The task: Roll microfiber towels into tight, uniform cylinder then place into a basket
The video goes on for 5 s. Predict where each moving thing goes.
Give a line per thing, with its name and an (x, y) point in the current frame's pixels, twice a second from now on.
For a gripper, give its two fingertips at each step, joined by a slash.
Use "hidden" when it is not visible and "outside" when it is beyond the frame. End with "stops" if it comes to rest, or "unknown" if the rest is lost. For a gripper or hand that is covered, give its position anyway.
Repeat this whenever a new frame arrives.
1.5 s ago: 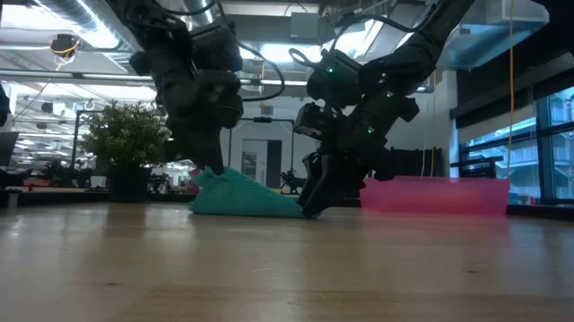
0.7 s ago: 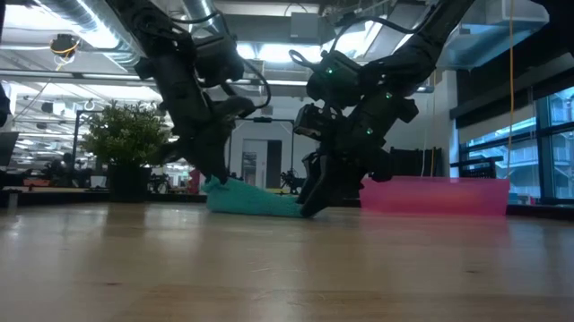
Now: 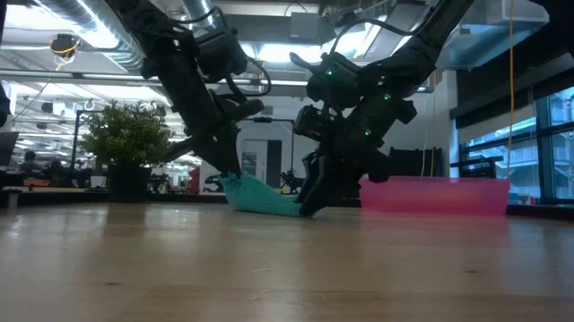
teal microfiber towel: (262, 197) (271, 200) (280, 202) (287, 203) (289, 199) (290, 196) (292, 197) (290, 196) (288, 199) stops
robot's left gripper: (238, 176)/(238, 176) (256, 182)/(256, 182) (265, 192)/(265, 192) (261, 204)/(261, 204) (258, 209)/(258, 209) (256, 213)/(256, 213) (256, 213)/(256, 213) (257, 213)/(257, 213) (257, 214)/(257, 214) (257, 208)/(257, 208) (252, 208)/(259, 206)
robot's right gripper: (310, 222)/(301, 219) (311, 222)/(302, 219) (311, 222)/(302, 219) (305, 207)/(303, 202) (307, 202)/(307, 201) (302, 177)/(302, 178) (319, 195)/(319, 195) (307, 181)/(307, 181) (309, 205)/(309, 205) (312, 210)/(314, 212) (311, 211)/(315, 215)

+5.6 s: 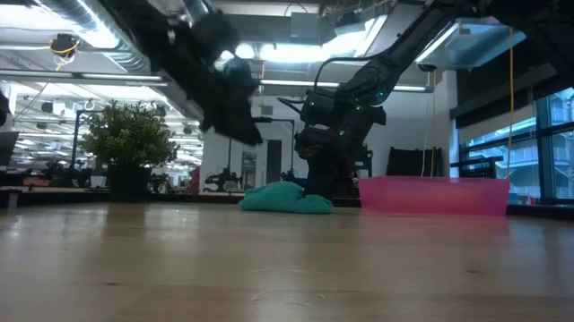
teal microfiber towel: (284, 199) (284, 199) (285, 199) (292, 199) (302, 199) (309, 199) (315, 199) (321, 199) (326, 199) stops
robot's left gripper: (256, 148)/(261, 146) (229, 110)/(230, 106) stops
robot's right gripper: (310, 210)/(316, 216) (310, 210)/(315, 216) (307, 207)/(312, 214) (309, 197)/(315, 205) (315, 198)/(322, 205) (324, 189)/(330, 200) (327, 194)/(334, 203) (325, 196)/(330, 206) (338, 192)/(346, 200) (335, 179)/(345, 187) (328, 182)/(341, 187)

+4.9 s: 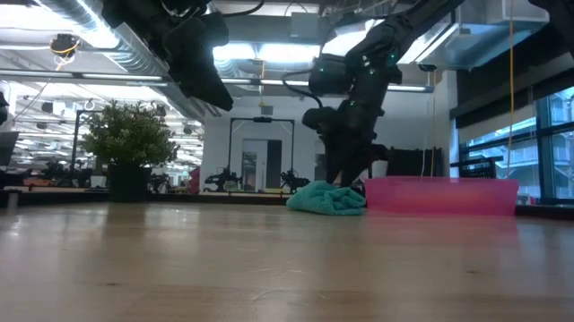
teal microfiber towel: (326, 199) (326, 199) (326, 199) (326, 199) (326, 199) (326, 199) (329, 199) (333, 199) (327, 194) (337, 140) (401, 123)
robot's left gripper: (231, 108)/(231, 104) (231, 108)/(231, 104) (231, 108)/(231, 104) (231, 108)/(231, 104) (231, 108)/(231, 104) (231, 108)/(231, 104) (231, 108)/(231, 104) (231, 108)/(231, 104) (231, 108)/(231, 104) (235, 104)/(236, 99) (239, 100)/(240, 94)
robot's right gripper: (330, 183)/(342, 188) (319, 156)/(331, 161) (306, 150)/(333, 160) (300, 159)/(330, 171) (298, 193)/(330, 202) (296, 208)/(328, 212) (297, 211)/(328, 212) (308, 212)/(323, 213) (310, 208)/(312, 208) (322, 152)/(322, 153) (384, 133)/(384, 133)

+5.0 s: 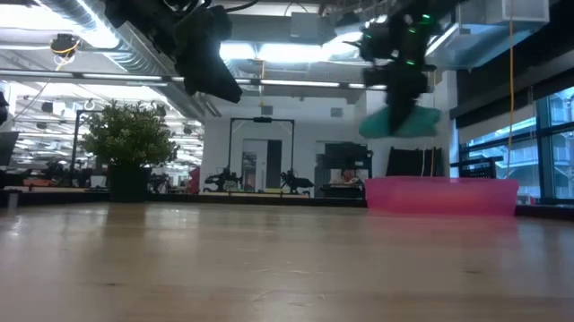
teal microfiber towel: (401, 123) (415, 150) (428, 175) (430, 184) (430, 188) (430, 195) stops
robot's left gripper: (239, 100)/(240, 94) (239, 100)/(240, 94) (239, 100)/(240, 94) (239, 100)/(240, 95) (239, 100)/(240, 95) (239, 100)/(240, 95) (239, 100)/(240, 95) (241, 78)/(242, 76) outside (177, 5)/(177, 5) (155, 22)/(155, 22)
robot's right gripper: (384, 133)/(384, 133) (419, 170)/(417, 169) (422, 189)/(420, 189) (427, 199)/(425, 198) (426, 199)/(418, 197) (423, 195)/(411, 193) (408, 156)/(400, 157) (371, 95)/(370, 98) outside (427, 1)/(427, 1) (437, 26)/(437, 26)

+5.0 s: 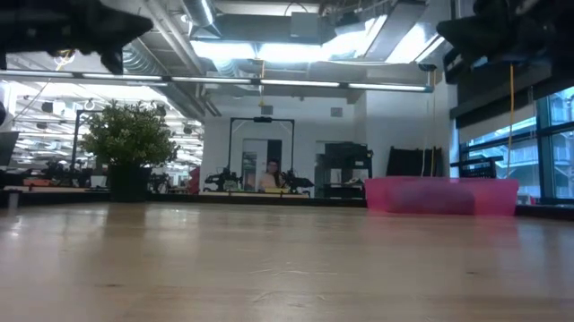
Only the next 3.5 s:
robot's left gripper: (155, 22)/(155, 22) (152, 65)/(152, 65) (155, 69)/(155, 69) stops
robot's right gripper: (437, 26)/(437, 26) (436, 82)/(436, 82) (433, 83)/(432, 84) (435, 77)/(435, 78) (460, 28)/(459, 29) (464, 24)/(463, 24) stops

